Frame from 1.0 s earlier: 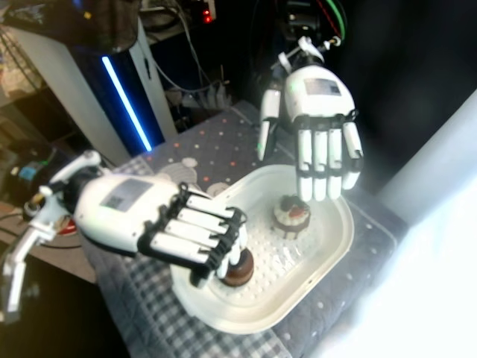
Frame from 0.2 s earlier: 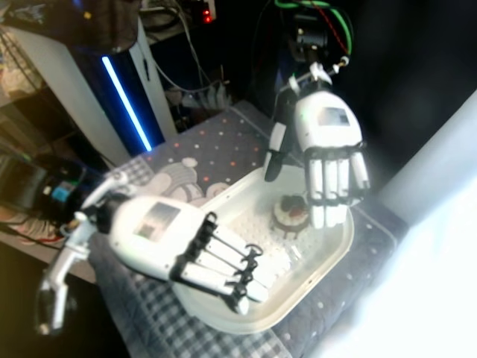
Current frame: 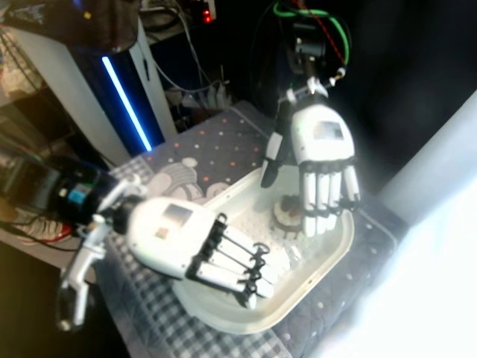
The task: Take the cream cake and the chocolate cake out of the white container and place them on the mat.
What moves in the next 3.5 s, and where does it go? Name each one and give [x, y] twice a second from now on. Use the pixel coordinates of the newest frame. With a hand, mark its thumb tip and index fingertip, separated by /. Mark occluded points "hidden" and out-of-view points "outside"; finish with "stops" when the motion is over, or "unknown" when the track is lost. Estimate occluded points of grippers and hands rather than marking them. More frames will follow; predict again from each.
cream cake with strawberry: [291, 216] [290, 216] [290, 211] [288, 192] [269, 148] [238, 129] [227, 137] [222, 143]
brown chocolate cake: hidden hidden hidden hidden [204, 199] [166, 182] [158, 178] [157, 179]
left robot hand: [211, 247]/[278, 274] [215, 250]/[261, 270] [216, 249]/[243, 260] [206, 230]/[233, 240] [185, 189]/[217, 196] [152, 171]/[177, 180] [141, 168]/[169, 177] [136, 169]/[171, 178]
right robot hand: [266, 186]/[309, 235] [272, 196]/[307, 240] [280, 199]/[304, 231] [282, 182]/[298, 207] [264, 138]/[279, 164] [235, 119]/[244, 142] [221, 126]/[234, 150] [212, 131]/[232, 157]

